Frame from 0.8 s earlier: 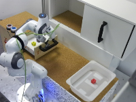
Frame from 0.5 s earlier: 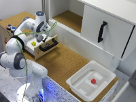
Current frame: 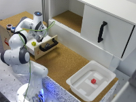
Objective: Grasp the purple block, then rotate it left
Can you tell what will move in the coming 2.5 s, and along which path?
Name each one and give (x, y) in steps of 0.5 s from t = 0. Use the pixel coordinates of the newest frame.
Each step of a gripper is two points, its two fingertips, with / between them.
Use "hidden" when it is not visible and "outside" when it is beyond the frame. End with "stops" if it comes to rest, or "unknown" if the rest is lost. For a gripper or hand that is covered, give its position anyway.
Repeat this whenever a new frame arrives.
gripper: (41, 37)/(35, 33) (41, 38)/(35, 34) (42, 39)/(36, 36) (42, 39)/(37, 36) (41, 39)/(39, 37) (43, 37)/(41, 36)

